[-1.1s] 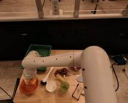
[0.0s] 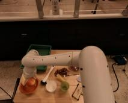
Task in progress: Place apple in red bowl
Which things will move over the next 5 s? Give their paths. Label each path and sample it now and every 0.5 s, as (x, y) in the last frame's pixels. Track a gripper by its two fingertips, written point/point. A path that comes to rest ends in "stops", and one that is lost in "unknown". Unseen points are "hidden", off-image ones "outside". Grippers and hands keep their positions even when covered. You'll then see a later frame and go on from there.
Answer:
red-yellow apple: (31, 82) (29, 82) (29, 86) (28, 86) (28, 86) stops
robot gripper: (23, 85)/(36, 78) (21, 86)/(36, 77) (20, 86)/(37, 77) (20, 86)/(36, 77) stops

